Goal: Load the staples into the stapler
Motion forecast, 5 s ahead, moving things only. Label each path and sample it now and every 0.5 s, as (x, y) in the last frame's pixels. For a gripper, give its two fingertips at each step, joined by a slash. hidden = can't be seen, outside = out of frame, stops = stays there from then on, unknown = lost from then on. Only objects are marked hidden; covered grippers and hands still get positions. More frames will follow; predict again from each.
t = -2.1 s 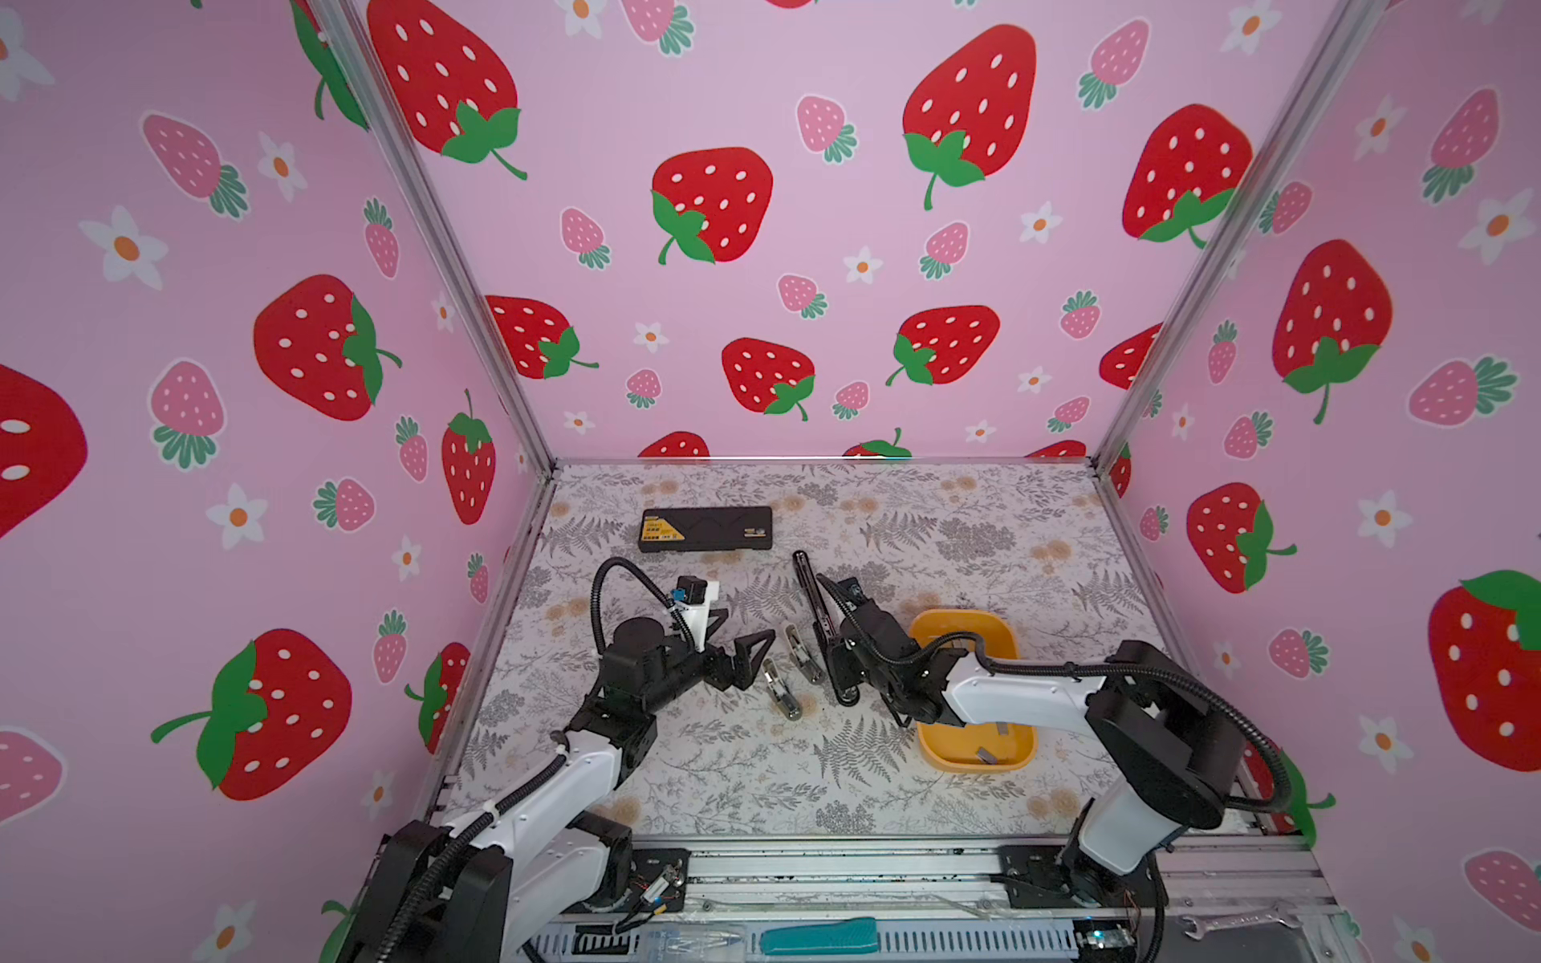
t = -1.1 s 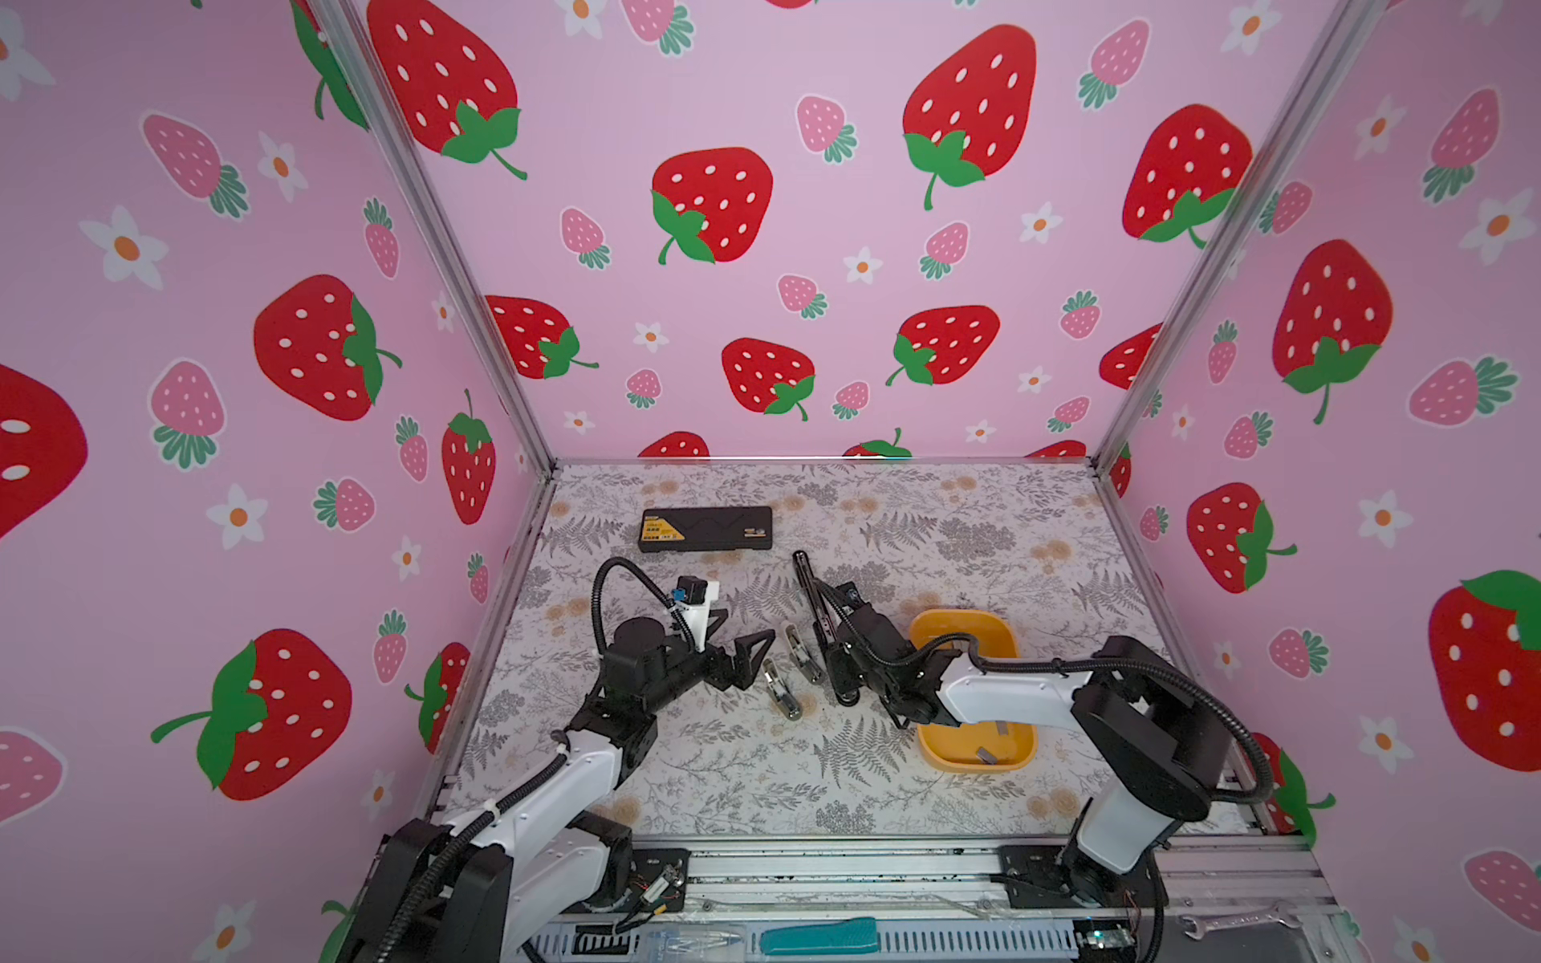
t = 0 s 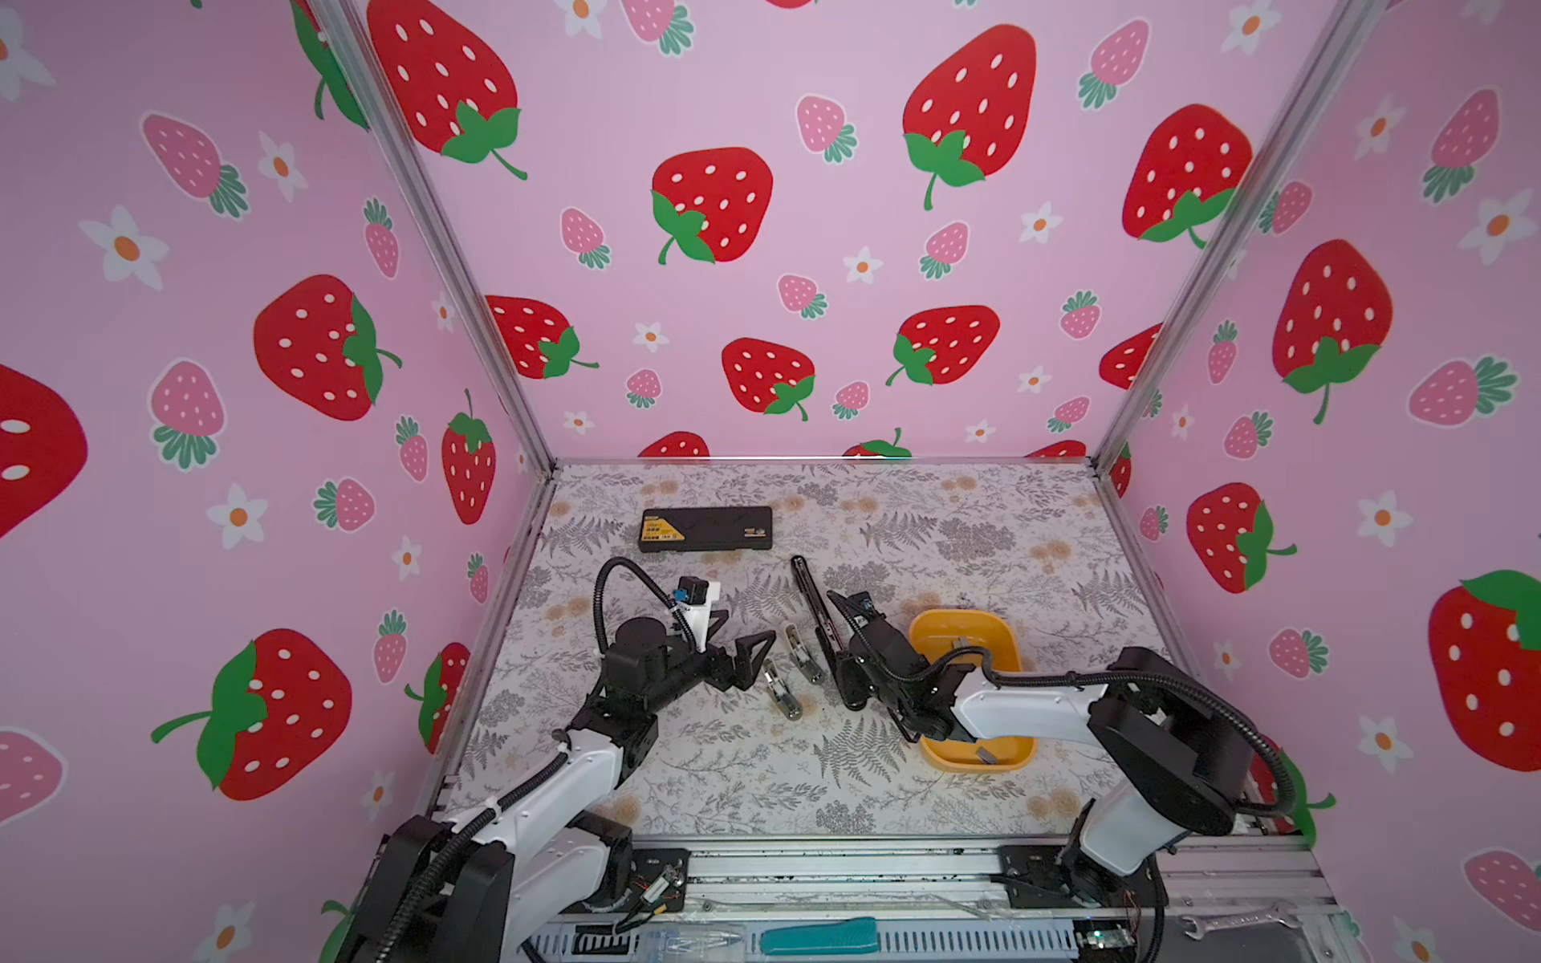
robot's right gripper: (837, 658)/(843, 656) (836, 659)/(845, 656) (839, 663)/(853, 658) (916, 623)/(931, 622) (958, 665)/(973, 667) (959, 675)/(977, 678) (948, 663)/(967, 667) stops

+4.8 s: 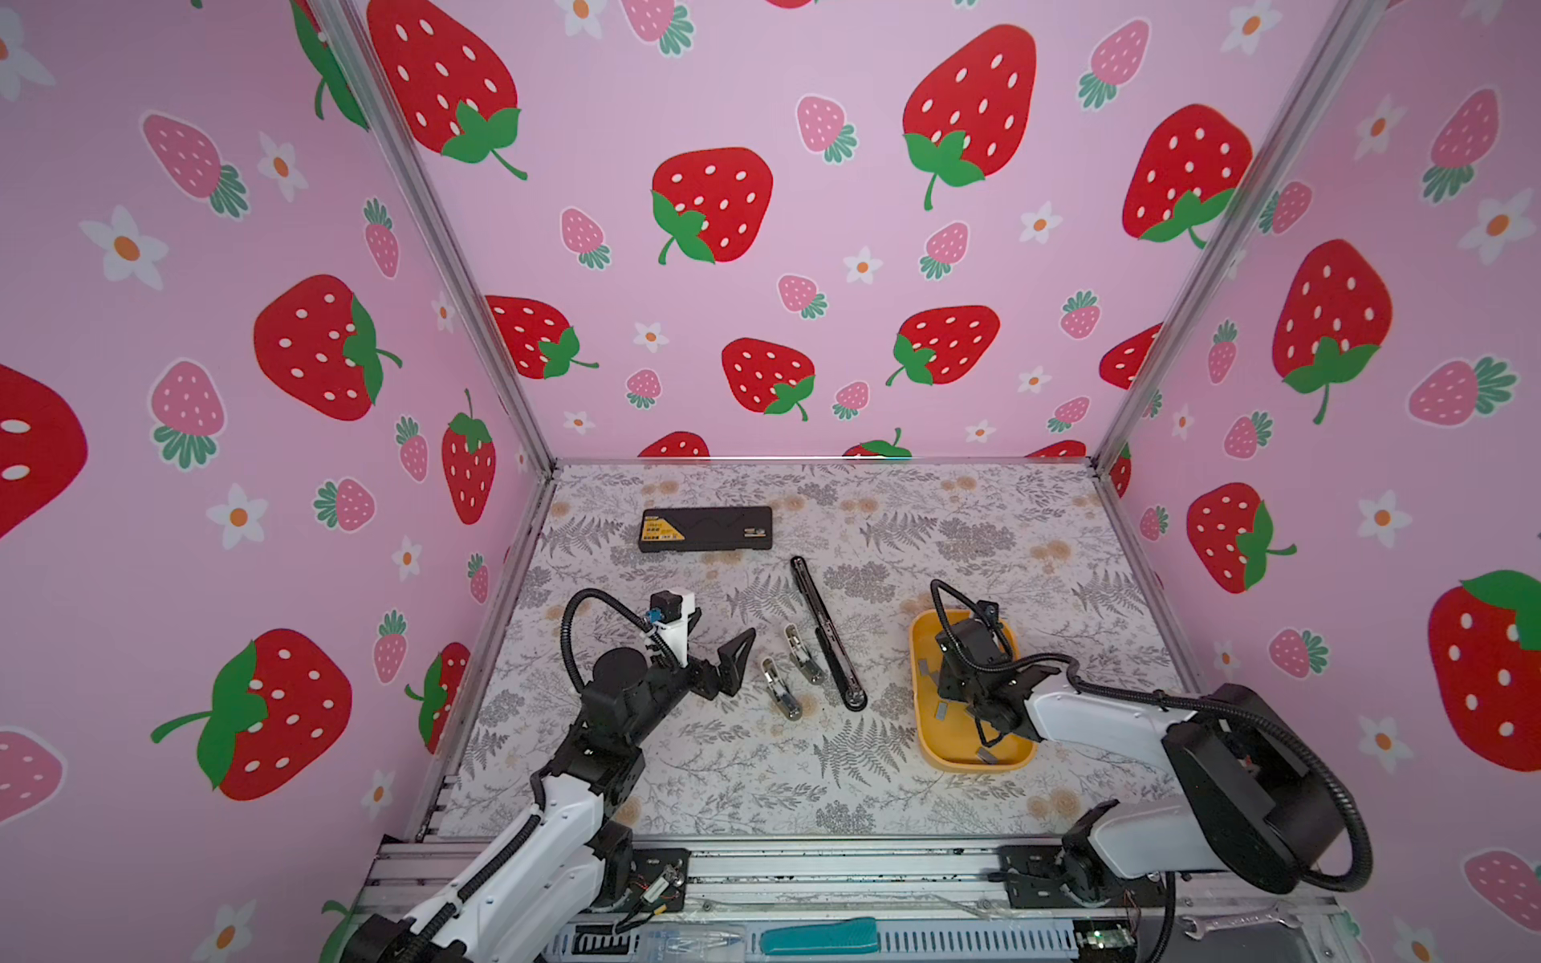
silver staple strip: hidden (939, 681) (948, 674) (955, 670) (951, 661) (949, 658) (947, 648) (921, 628) (853, 624) (820, 630) (800, 639)
robot's left gripper: (702, 607)/(753, 631) (702, 607)/(753, 631) (674, 608)/(726, 613) (658, 623)/(696, 602) (638, 634)/(677, 604) (638, 635)/(677, 605) (644, 636)/(685, 605) (645, 632)/(687, 602) (633, 633)/(682, 605) (621, 622)/(681, 591) (588, 641)/(647, 615)
robot's right gripper: (955, 668)/(969, 671) (957, 666)/(965, 668) (963, 654)/(970, 655) (967, 659)/(974, 660) (961, 645)/(968, 645) (959, 644)/(965, 644) (955, 640)/(961, 640) (926, 623)/(932, 623) (848, 625)/(854, 622) (811, 632)/(818, 629) (796, 638)/(803, 633)

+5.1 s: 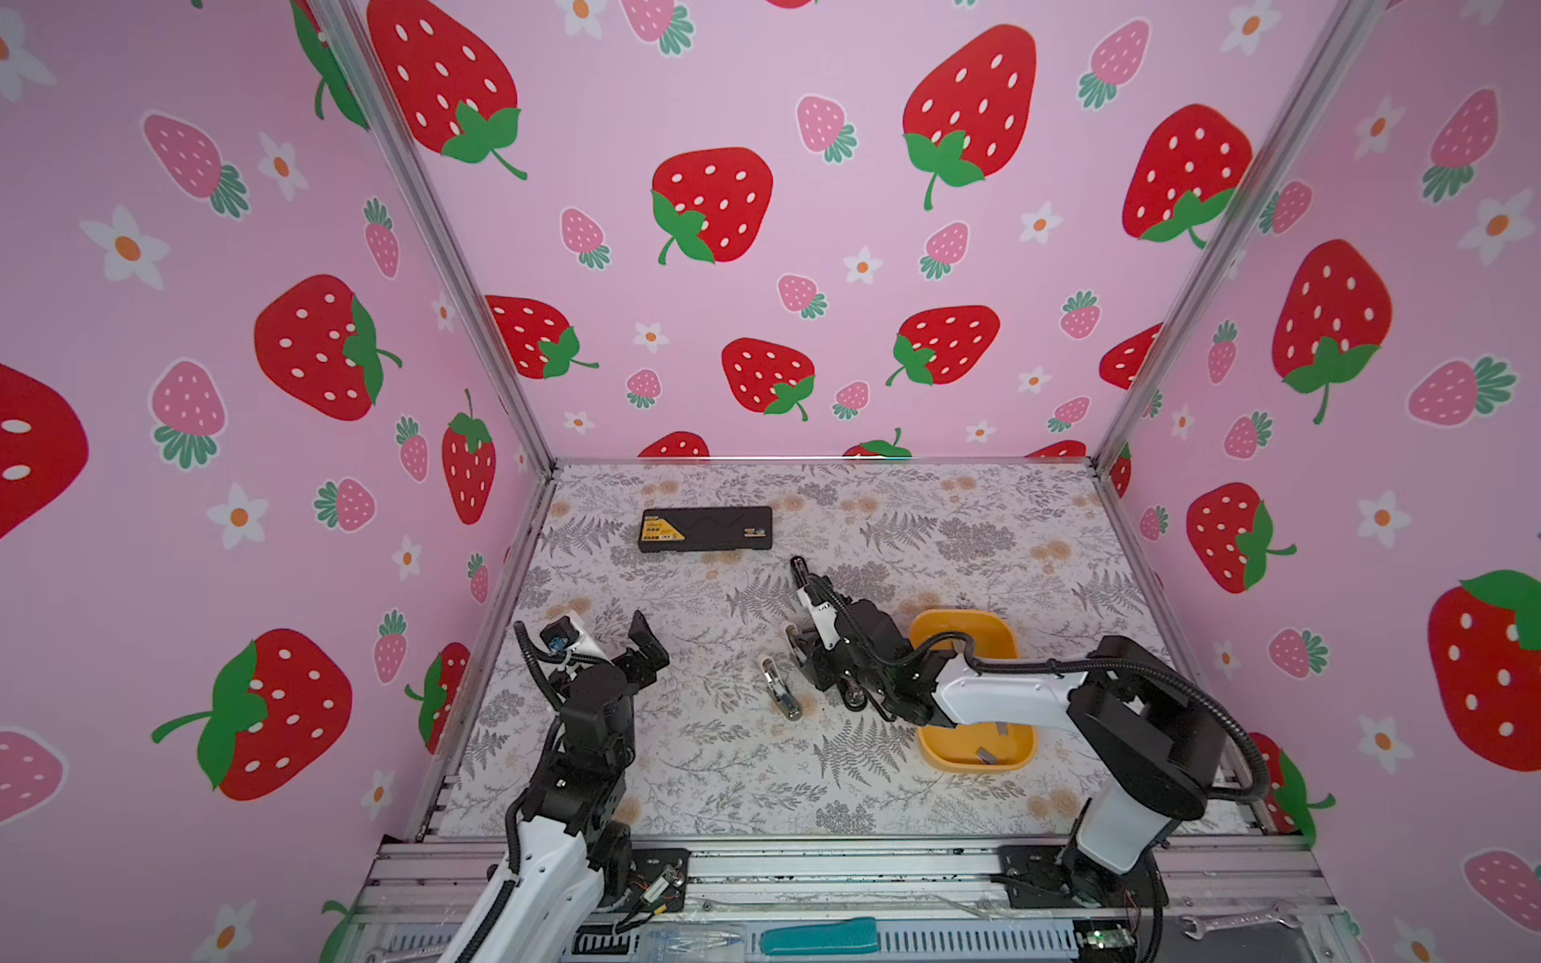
robot's left gripper: (583, 641)/(640, 613) (652, 630)/(701, 620) (676, 621)/(721, 616) stops
robot's right gripper: (794, 640)/(801, 635) (792, 650)/(799, 646) (795, 649)/(801, 645) (795, 649)/(801, 645) (797, 653)/(803, 649) (797, 653)/(803, 649) (797, 654)/(804, 650) (801, 658)/(807, 654) (802, 662)/(811, 656) (803, 664)/(814, 657) (824, 639)/(846, 628)

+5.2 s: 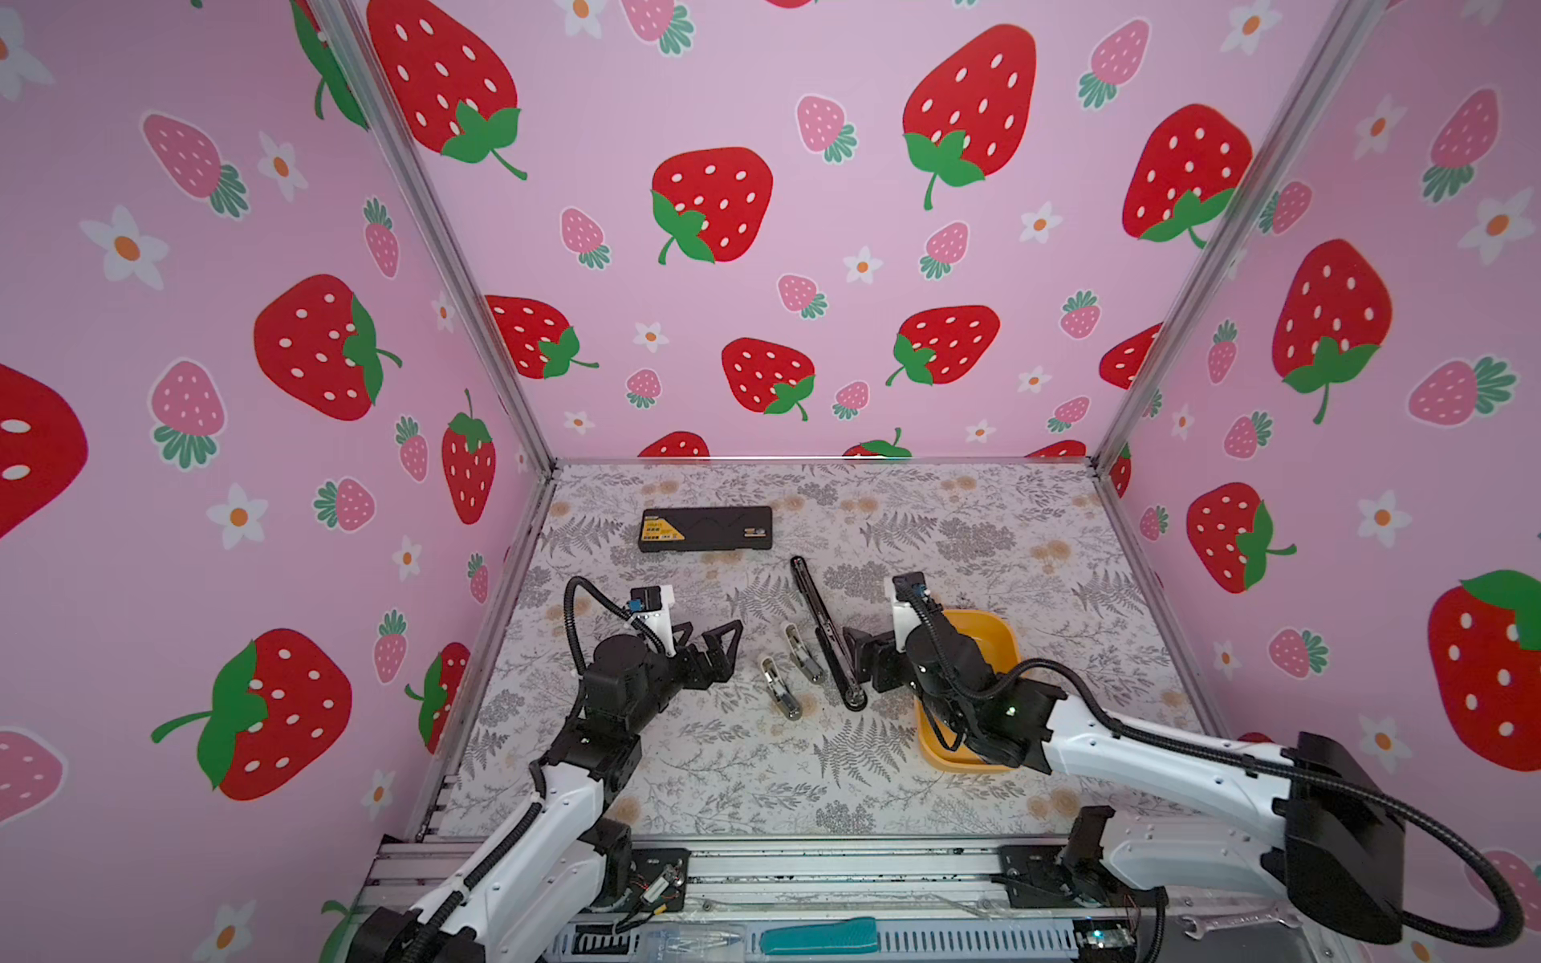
robot's left gripper: (692, 619)/(739, 623) (686, 615)/(735, 623) (688, 615)/(738, 626) (713, 618)/(761, 637) stops
robot's right gripper: (845, 631)/(892, 617) (921, 634)/(983, 631) (966, 644)/(1027, 651) (958, 672)/(1000, 676) (941, 674)/(979, 675) (953, 647)/(968, 648) (947, 639)/(957, 639) (948, 638)/(958, 638) (952, 643)/(962, 643) (944, 644)/(953, 644) (955, 643)/(972, 644)

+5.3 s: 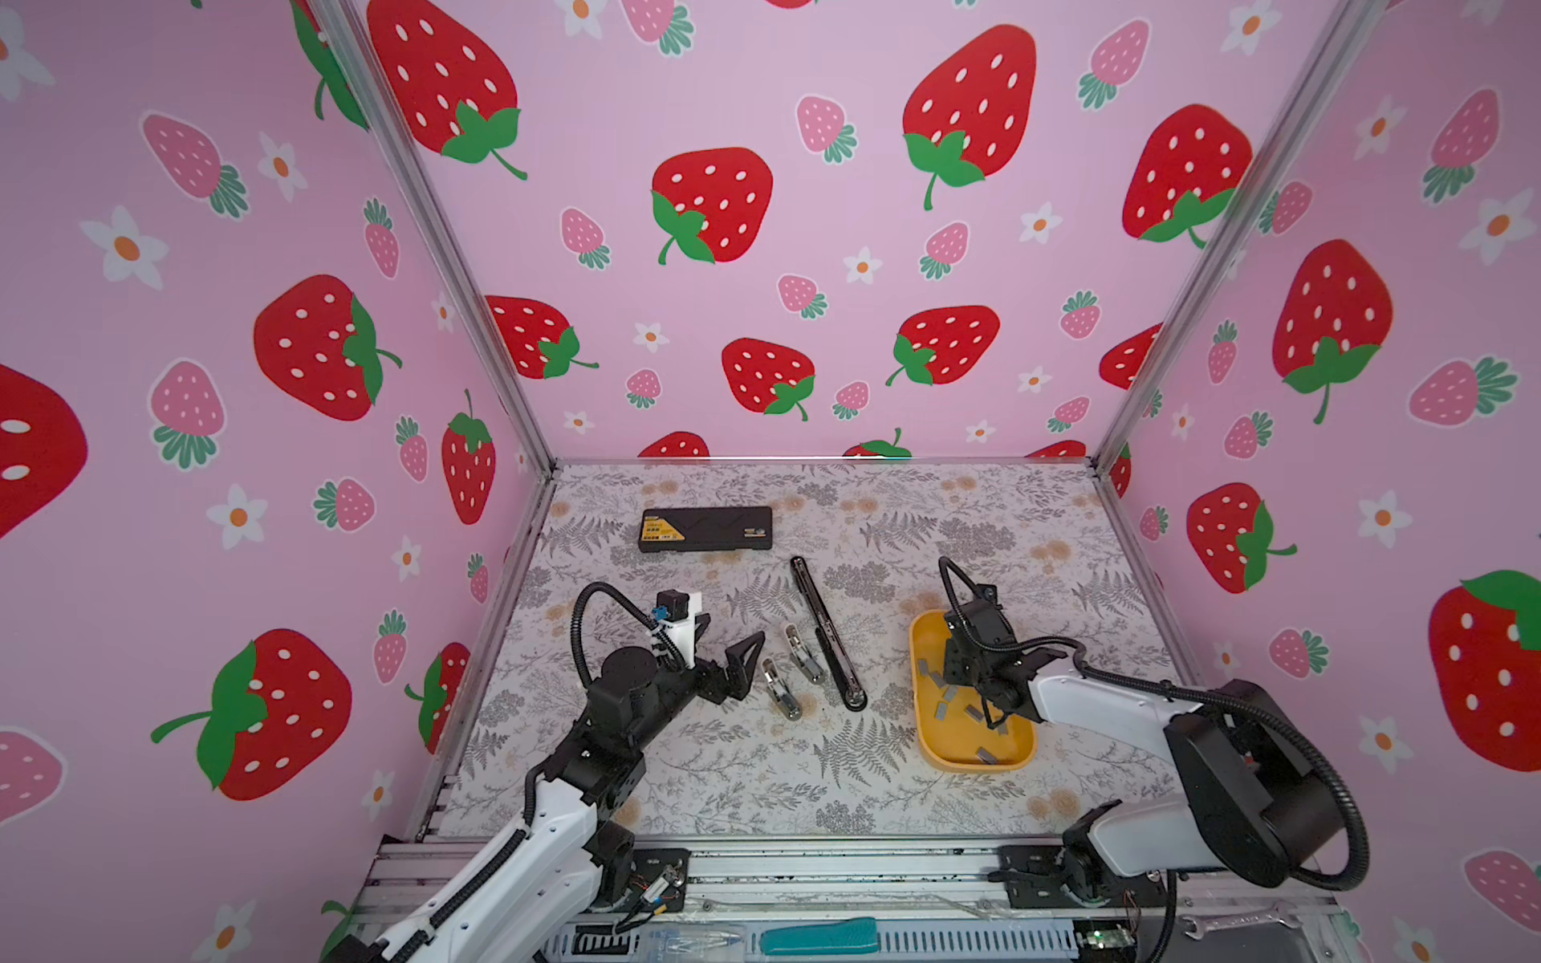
robot's left gripper: (712, 613)/(763, 635) (712, 613)/(763, 635) (713, 613)/(764, 636) (713, 614)/(764, 636) (712, 613)/(764, 636) (707, 609)/(759, 632) (705, 610)/(750, 615) (696, 611)/(735, 602) (703, 617)/(743, 606) (699, 622)/(754, 620) (684, 641)/(739, 643)
robot's right gripper: (957, 652)/(979, 654) (941, 652)/(961, 654) (941, 647)/(963, 649) (940, 639)/(960, 641) (946, 639)/(955, 639) (949, 642)/(958, 643) (949, 643)/(955, 644) (949, 637)/(955, 637) (953, 634)/(959, 634) (951, 620)/(957, 620) (922, 622)/(928, 621)

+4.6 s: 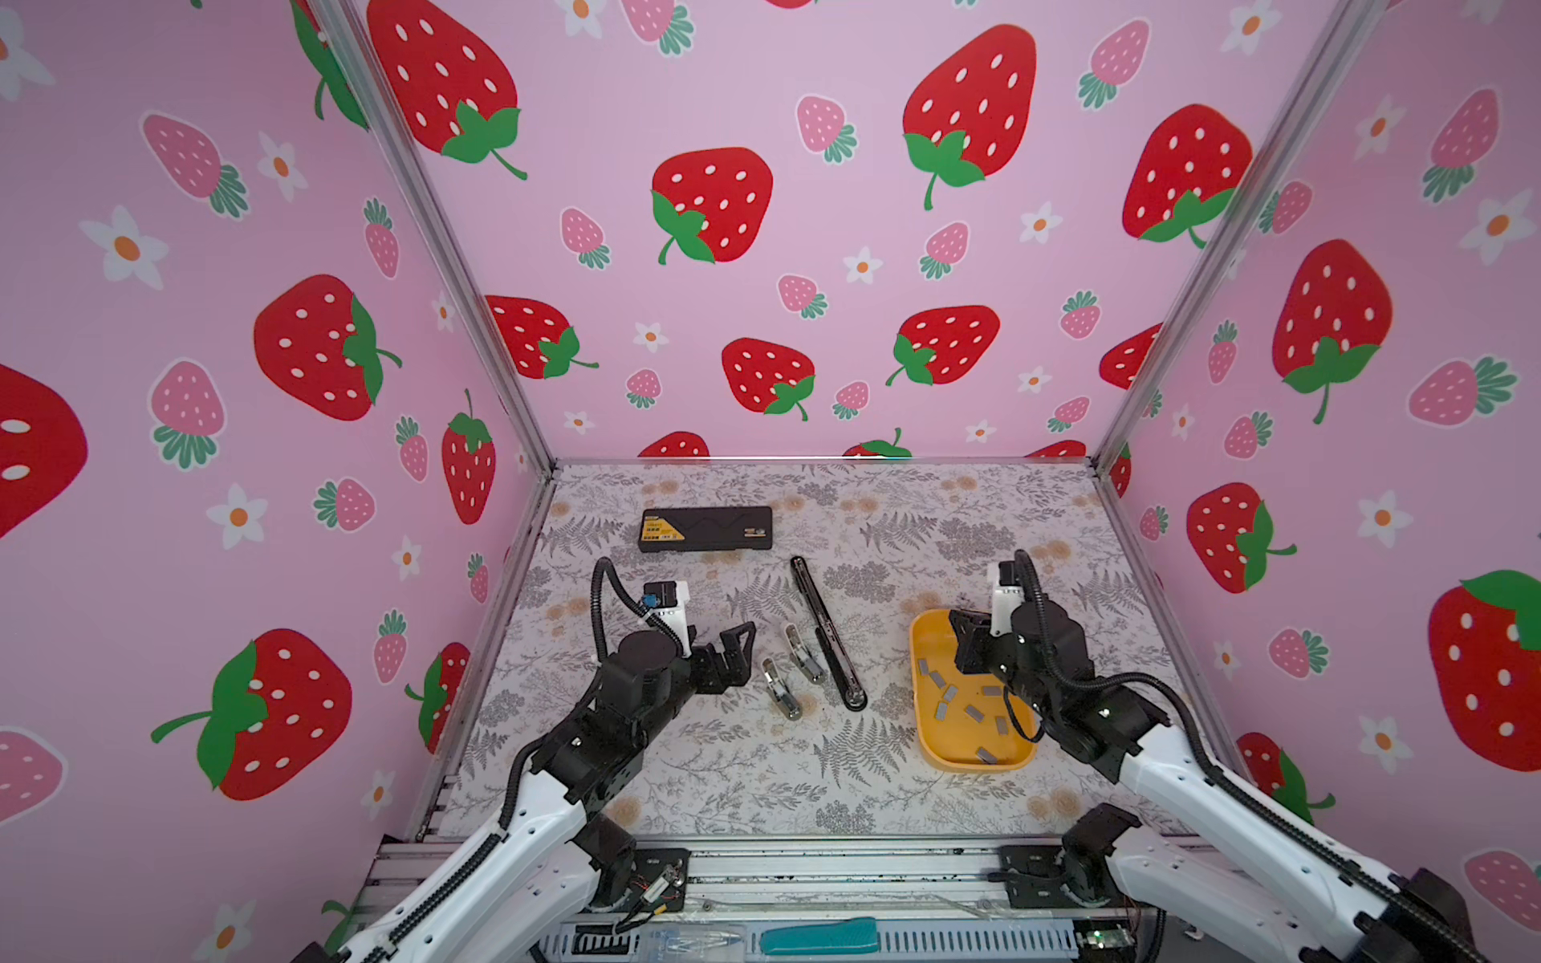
silver staple strip: (951, 614) (901, 620) (840, 633) (802, 667) (787, 680) (781, 685) stops
robot's left gripper: (700, 624)/(755, 625) (680, 644)/(736, 643) (649, 666)/(703, 651) (659, 661)/(707, 650) (664, 654)/(712, 647) (673, 656)/(721, 651) stops
robot's right gripper: (951, 615)/(957, 615) (909, 619)/(914, 618) (825, 632)/(830, 629) (802, 668)/(807, 665) (787, 685)/(792, 682) (781, 687)/(786, 684) stops

